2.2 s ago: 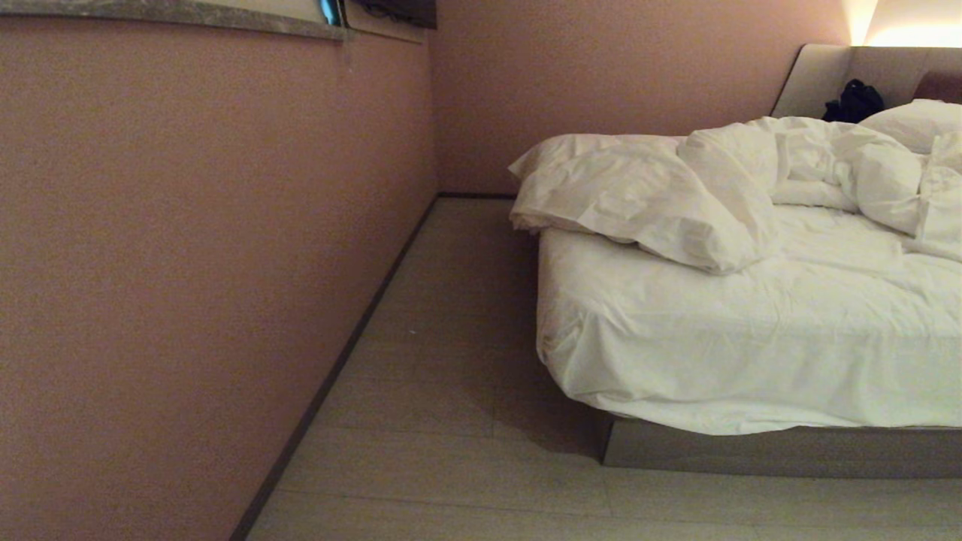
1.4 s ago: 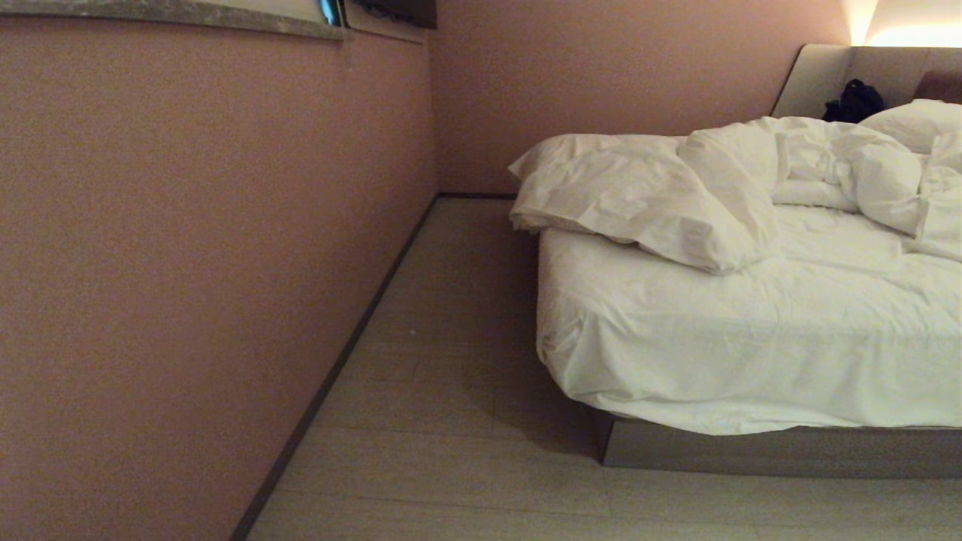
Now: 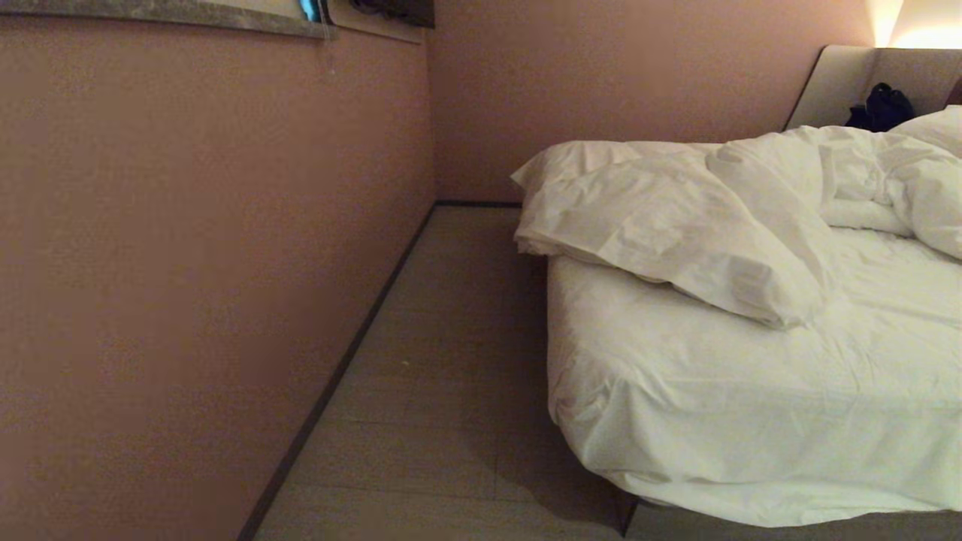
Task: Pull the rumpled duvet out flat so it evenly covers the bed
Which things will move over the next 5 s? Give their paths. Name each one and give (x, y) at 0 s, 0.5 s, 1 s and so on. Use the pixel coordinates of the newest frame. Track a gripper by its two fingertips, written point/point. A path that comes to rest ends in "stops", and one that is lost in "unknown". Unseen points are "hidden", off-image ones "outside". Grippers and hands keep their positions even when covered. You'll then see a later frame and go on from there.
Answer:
white duvet: (834, 209) (837, 211) (843, 214) (847, 215) (841, 215) (807, 215) (767, 215) (733, 217) (699, 218) (665, 219) (629, 219)

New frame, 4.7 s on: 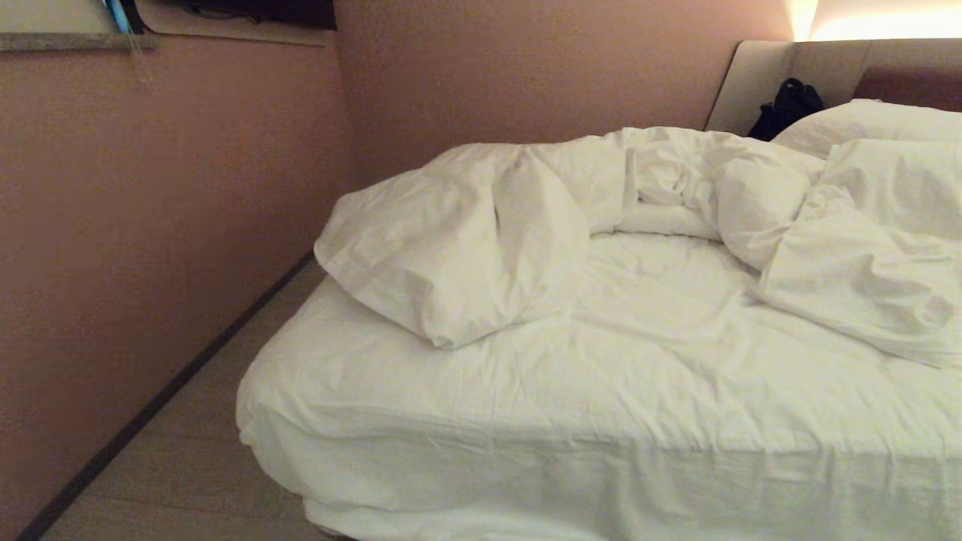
white duvet: (654, 219) (617, 219) (586, 219) (564, 220) stops
robot's left gripper: outside outside outside outside outside outside outside outside outside (134, 337)/(137, 336) (229, 266)/(231, 265)

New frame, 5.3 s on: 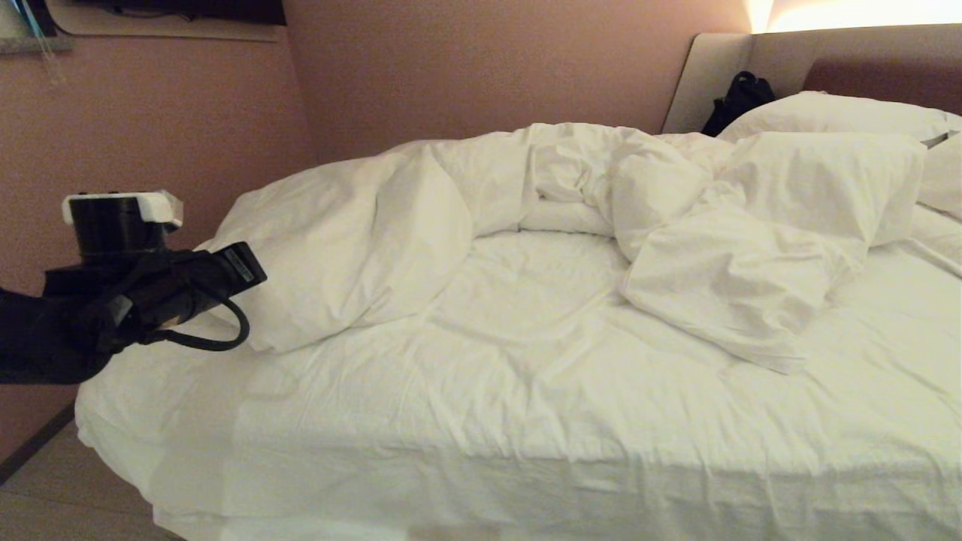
robot's left gripper: (254, 266)/(256, 265) (269, 281)/(271, 281) (260, 282)/(262, 281) (259, 294)/(289, 270) (246, 310)/(291, 277) (237, 325)/(289, 290) (249, 332)/(299, 296) (266, 330)/(309, 289) (269, 323)/(308, 278) (274, 323)/(310, 275) (283, 317)/(305, 288)

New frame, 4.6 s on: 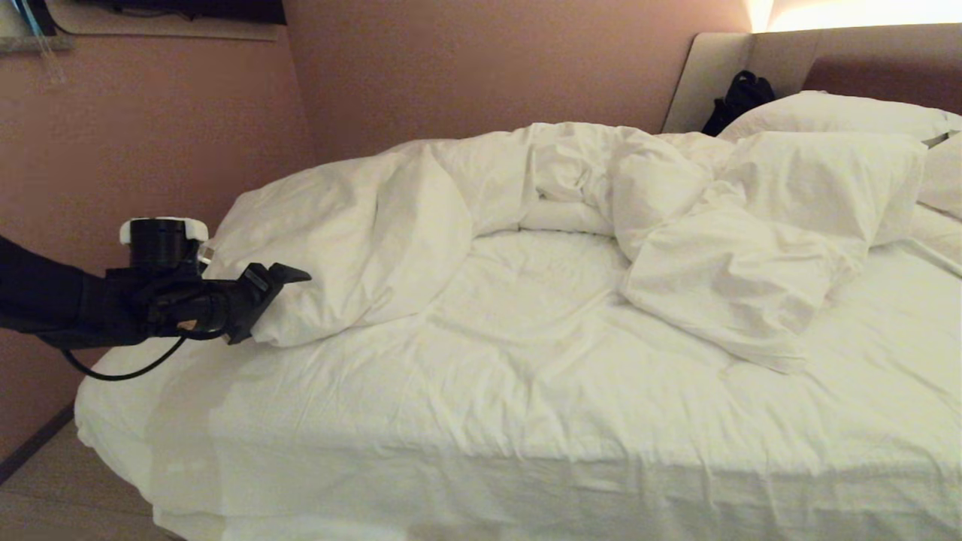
white duvet: (562, 221) (562, 221) (558, 219) (554, 217) (548, 215) (535, 214) (523, 214) (518, 217) (516, 222) stops
robot's left gripper: (275, 323)/(311, 275) (285, 315)/(303, 291) (292, 301)/(293, 299) (260, 269)/(261, 266) (206, 232)/(208, 230) (128, 218)/(130, 215) (100, 217)/(102, 215) (81, 239)/(84, 236) (78, 279)/(99, 255) (51, 291)/(95, 246) (83, 266)/(116, 203)

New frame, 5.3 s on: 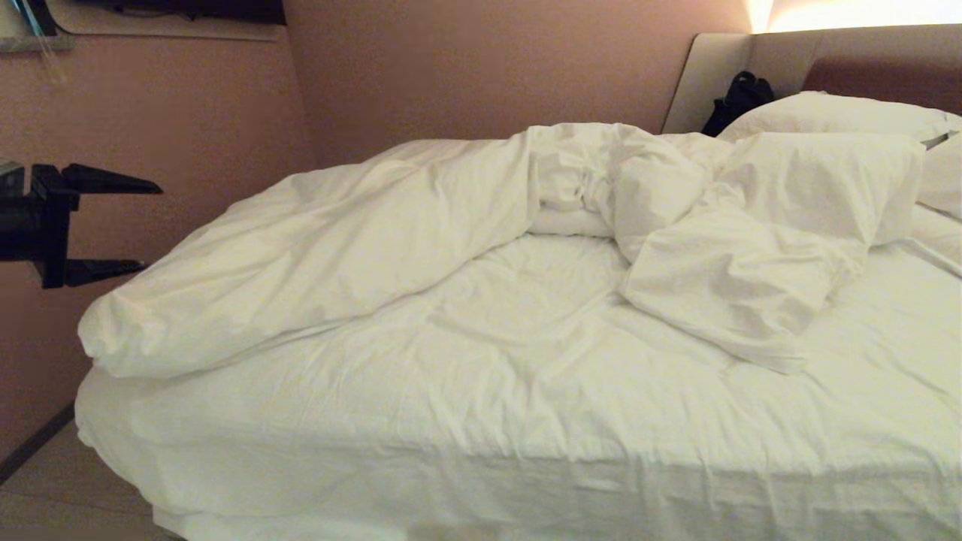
robot's left gripper: (148, 266)/(163, 194) (224, 280)/(237, 251) (296, 286)/(298, 284) (288, 308)/(290, 307) (209, 337)/(211, 337) (140, 363)/(143, 363) (116, 382)/(118, 383) (100, 375)/(103, 376) (93, 369)/(110, 370) (96, 361)/(148, 369) (101, 341)/(160, 361)

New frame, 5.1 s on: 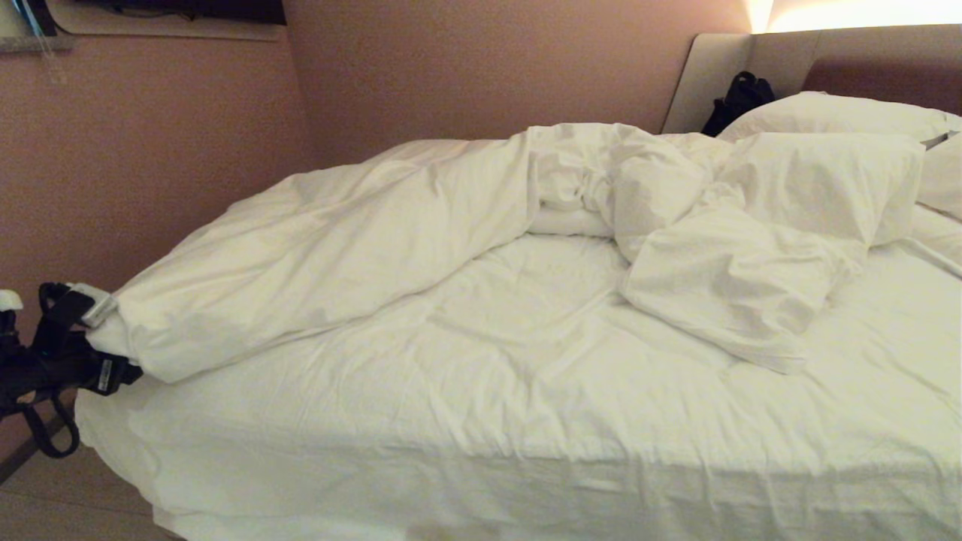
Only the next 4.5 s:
white duvet: (519, 225) (519, 225) (520, 225) (520, 225) (518, 224) (516, 223) (515, 220) (512, 217) (507, 213) (502, 208)
robot's left gripper: (103, 337)/(164, 357) (126, 339)/(184, 357) (148, 349)/(190, 362) (170, 352)/(172, 352) (154, 333)/(156, 333) (133, 314)/(135, 314) (107, 291)/(109, 291) (77, 277)/(79, 277) (38, 259)/(40, 259) outside

